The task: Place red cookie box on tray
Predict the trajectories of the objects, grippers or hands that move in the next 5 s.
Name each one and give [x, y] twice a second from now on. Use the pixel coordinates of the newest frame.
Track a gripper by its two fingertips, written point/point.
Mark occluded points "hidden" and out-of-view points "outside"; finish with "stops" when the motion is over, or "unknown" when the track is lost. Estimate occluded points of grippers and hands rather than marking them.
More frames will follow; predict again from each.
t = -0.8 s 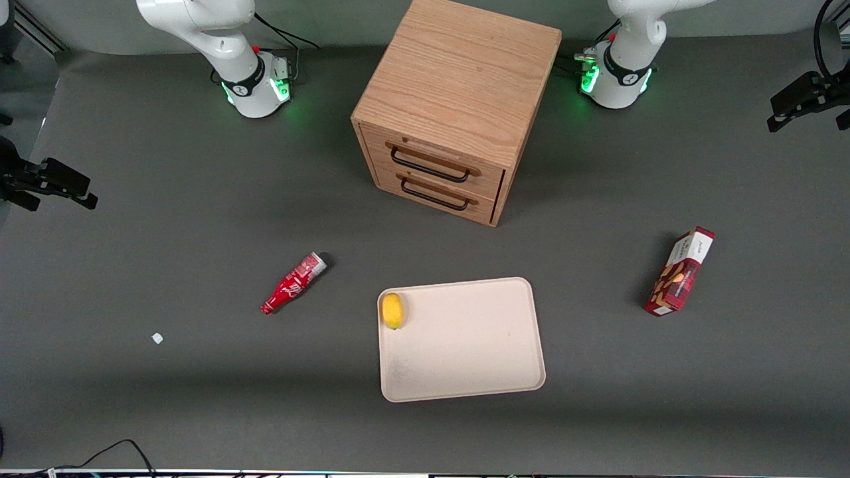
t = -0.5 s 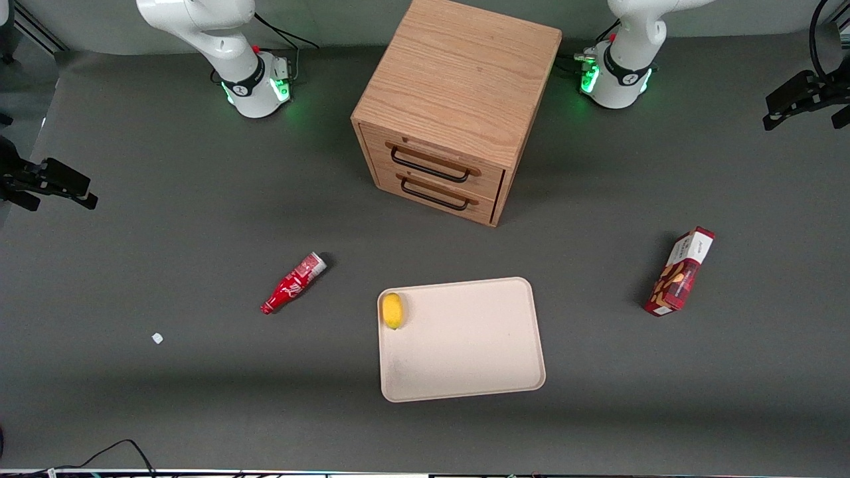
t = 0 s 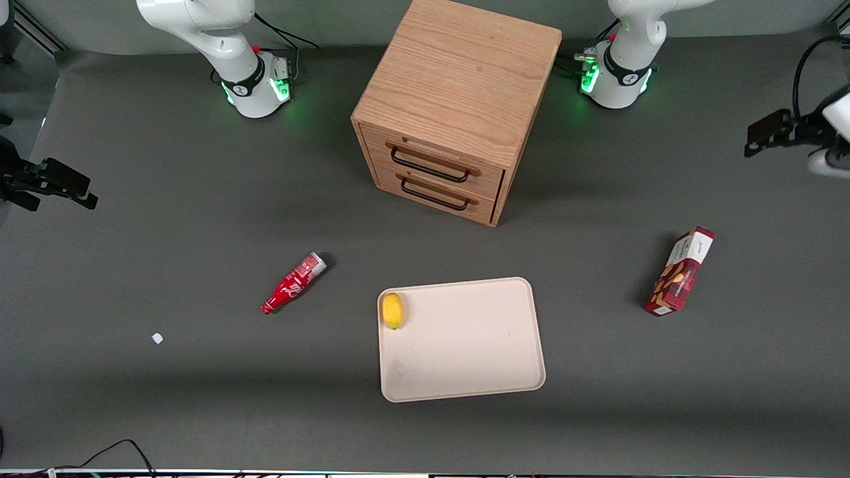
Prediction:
red cookie box: [680, 271] [680, 271] [680, 271] [680, 271] [680, 271] [679, 271] [692, 272] [695, 270] [637, 275] [566, 301] [536, 321]
gripper: [748, 151]/[807, 159] [729, 216]/[780, 234] [693, 240]/[734, 260] [675, 254]/[712, 275] [669, 258]/[704, 278] [677, 266]/[686, 271] [686, 270]/[693, 273] [705, 261]/[714, 263] [631, 269]/[639, 269] [551, 299]/[559, 299] [533, 321]/[540, 320]

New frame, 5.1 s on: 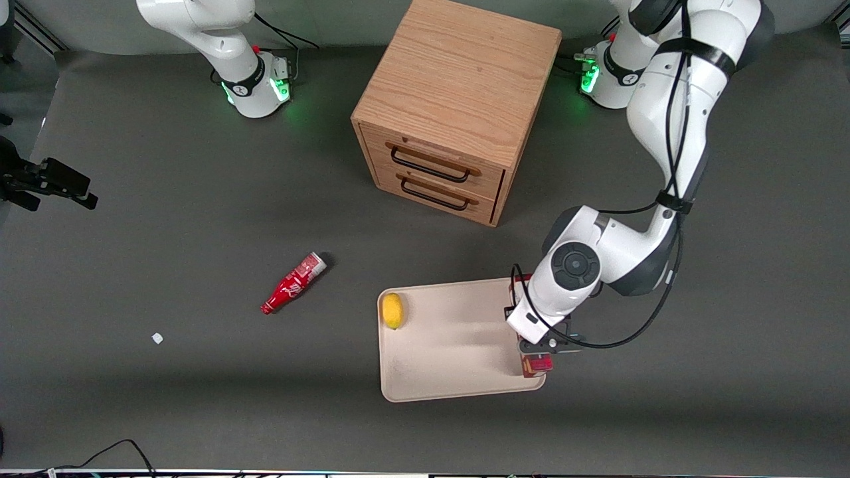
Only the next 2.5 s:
gripper: [526, 322]/[533, 322] [517, 322]/[524, 322] [521, 326]/[533, 325] [511, 330]/[550, 328] [552, 329]/[594, 320] [675, 268]/[726, 261]

